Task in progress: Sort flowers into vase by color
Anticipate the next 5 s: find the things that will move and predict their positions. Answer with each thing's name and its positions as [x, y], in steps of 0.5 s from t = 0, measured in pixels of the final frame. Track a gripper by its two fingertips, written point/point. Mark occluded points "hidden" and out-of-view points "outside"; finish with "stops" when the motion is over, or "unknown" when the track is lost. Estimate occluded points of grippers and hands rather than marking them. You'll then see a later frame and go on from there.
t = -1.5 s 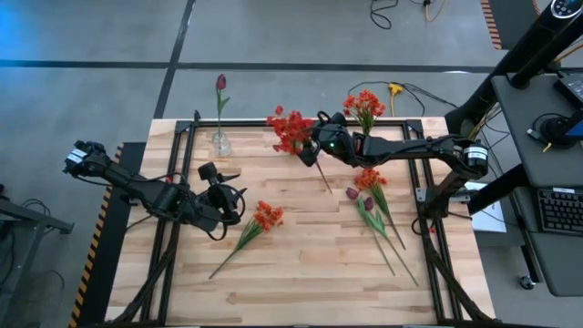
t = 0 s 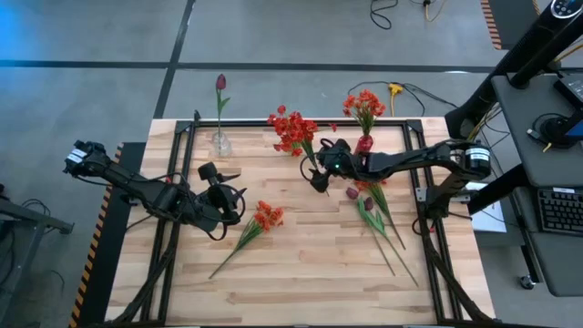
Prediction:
red flower bunch: [306, 148] [306, 147] [307, 145] [306, 141] [308, 132] [312, 125] [317, 119] [320, 112] [314, 102] [309, 92] [309, 89]
robot's right gripper: [309, 168]/[318, 155] [308, 156]/[315, 147] [310, 153]/[312, 151] [311, 149]/[311, 148] [314, 141]/[314, 140] [324, 128]/[324, 128] [328, 129]/[328, 128] [313, 127]/[313, 126] [309, 113]/[309, 112] [303, 106]/[304, 106] [304, 104]/[304, 103]

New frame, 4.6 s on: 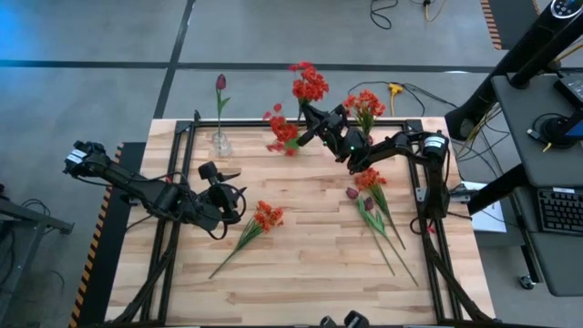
red flower bunch: [308, 90] [309, 89] [307, 87] [303, 86] [302, 86] [300, 89] [296, 100] [296, 102] [297, 102] [299, 101] [300, 99]

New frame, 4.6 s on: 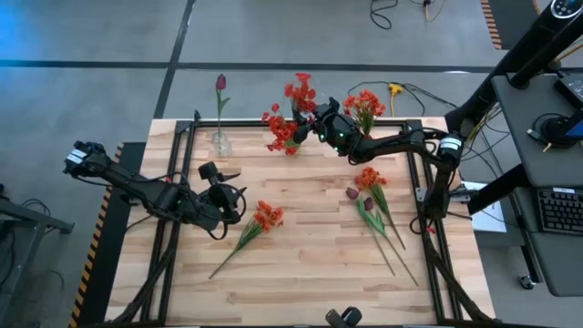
robot's left gripper: [240, 175]/[245, 186] [240, 175]/[245, 186] [240, 175]/[245, 186] [240, 175]/[245, 186] [245, 181]/[249, 193] [235, 211]/[239, 222] [232, 236]/[237, 247] [239, 231]/[243, 243] [231, 202]/[236, 215] [233, 196]/[238, 208] [233, 191]/[239, 204]
robot's right gripper: [293, 109]/[302, 102] [293, 110]/[303, 102] [293, 108]/[305, 100] [298, 103]/[310, 94] [305, 116]/[315, 104] [331, 143]/[338, 129] [344, 181]/[350, 170] [364, 213]/[372, 203] [365, 237]/[373, 227] [365, 242]/[373, 233] [362, 238]/[369, 231]

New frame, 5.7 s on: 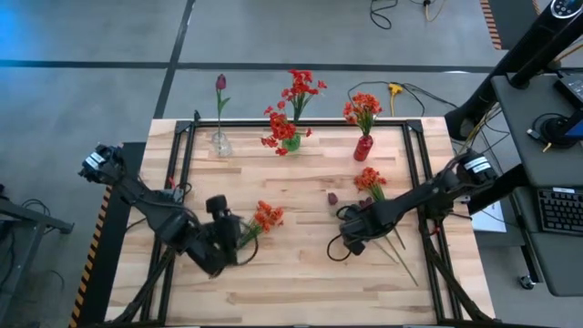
purple tulip: [359, 226] [327, 218] [294, 209] [281, 207] [281, 208] [281, 207] [278, 202] [254, 175] [211, 136] [197, 116] [200, 111]
robot's left gripper: [244, 219]/[246, 232] [264, 242]/[263, 257] [271, 224]/[274, 238] [278, 203]/[282, 217] [283, 200]/[287, 213] [287, 206]/[288, 210] [286, 204]/[286, 205] [261, 175]/[261, 175] [213, 131]/[213, 132] [201, 114]/[202, 115] [205, 110]/[206, 110]
robot's right gripper: [362, 233]/[362, 232] [324, 233]/[324, 233] [294, 221]/[294, 221] [288, 214]/[288, 214] [287, 213]/[287, 213] [286, 212]/[286, 212] [286, 216]/[286, 206] [291, 213]/[291, 198] [293, 208]/[292, 191] stops

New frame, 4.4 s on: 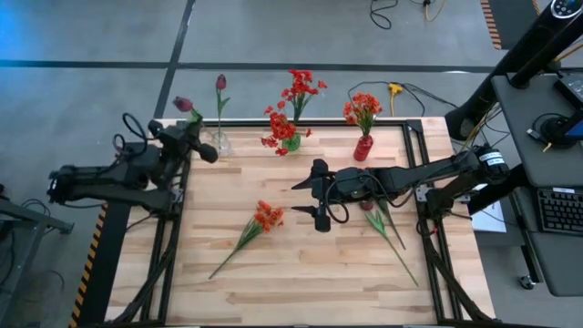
purple tulip: [197, 118] [200, 112] [201, 105] [203, 102] [205, 100] [207, 100] [208, 101] [210, 105] [213, 112] stops
robot's left gripper: [200, 116]/[201, 116] [204, 111]/[205, 111] [206, 106]/[206, 106] [207, 104]/[208, 104] [209, 102]/[209, 102] [211, 103]/[211, 103] [213, 104]/[213, 104] [211, 103]/[214, 104] [209, 104]/[215, 107] [198, 111]/[208, 116] [205, 128]/[212, 134]
robot's right gripper: [292, 207]/[292, 190] [292, 207]/[292, 190] [292, 205]/[292, 188] [292, 205]/[293, 188] [293, 206]/[293, 189] [293, 206]/[293, 189] [293, 206]/[293, 189] [293, 206]/[293, 189] [293, 206]/[293, 189] [294, 207]/[294, 189] [305, 211]/[306, 195]

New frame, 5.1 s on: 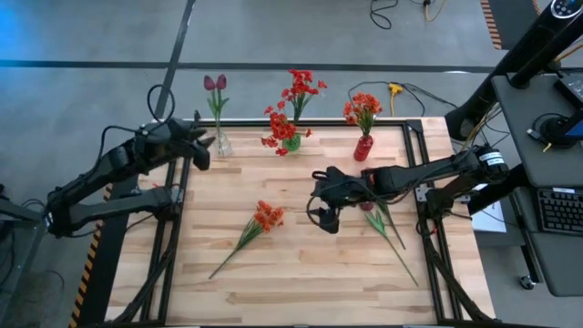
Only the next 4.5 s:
orange flower bunch: [253, 231] [253, 231] [253, 231] [253, 231] [253, 231] [253, 231] [253, 231] [255, 229] [269, 224] [279, 228]
robot's left gripper: [208, 132]/[215, 138] [224, 156]/[229, 164] [222, 185]/[226, 193] [230, 222]/[234, 231] [227, 236]/[235, 245] [234, 241]/[243, 251] [236, 245]/[239, 249] [237, 248]/[237, 248] [255, 234]/[255, 234] [271, 232]/[271, 232]
robot's right gripper: [308, 211]/[310, 196] [326, 212]/[331, 199] [361, 219]/[368, 207] [368, 217]/[375, 204] [366, 216]/[373, 203] [365, 216]/[371, 203] [365, 216]/[371, 203] [364, 216]/[370, 203] [350, 219]/[354, 204] [320, 230]/[319, 212]

